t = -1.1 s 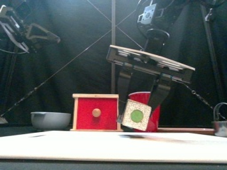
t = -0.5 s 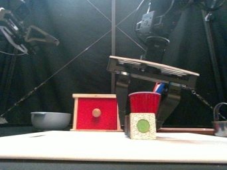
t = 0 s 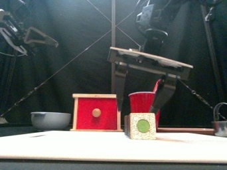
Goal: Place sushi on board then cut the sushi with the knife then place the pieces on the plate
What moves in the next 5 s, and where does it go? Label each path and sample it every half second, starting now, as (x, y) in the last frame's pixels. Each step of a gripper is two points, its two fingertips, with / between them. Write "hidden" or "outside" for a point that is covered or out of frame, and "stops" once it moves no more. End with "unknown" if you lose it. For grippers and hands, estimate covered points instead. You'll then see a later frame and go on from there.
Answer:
robot's left gripper: (50, 45)/(49, 44) (49, 48)/(49, 48) (49, 51)/(49, 51) (50, 54)/(50, 54) (50, 55)/(50, 55) (51, 56)/(51, 56) (51, 57)/(51, 56) (50, 57)/(50, 57) (50, 59)/(50, 58) (49, 61)/(49, 61) (49, 62)/(48, 62)
robot's right gripper: (119, 100)/(149, 109) (129, 90)/(153, 98) (144, 85)/(164, 93) (153, 80)/(169, 88) (166, 80)/(181, 92) (161, 67)/(171, 81) (157, 71)/(164, 83) (151, 67)/(156, 76) (152, 66)/(155, 74) (157, 69)/(160, 76) (149, 61)/(153, 72)

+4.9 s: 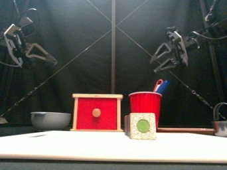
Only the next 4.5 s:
robot's left gripper: (48, 62)/(48, 62) (49, 62)/(48, 62) (49, 63)/(48, 63) (48, 64)/(48, 64) (47, 67)/(47, 66) (46, 67)/(46, 67) (46, 67)/(46, 67) (46, 68)/(46, 67) (45, 69)/(45, 69) (44, 70)/(44, 70)
robot's right gripper: (152, 62)/(156, 73) (146, 67)/(150, 79) (147, 73)/(151, 86) (146, 72)/(151, 85) (144, 74)/(150, 87) (147, 77)/(153, 90) (150, 78)/(156, 91) (151, 81)/(158, 94) (152, 83)/(158, 97) (154, 86)/(158, 96)

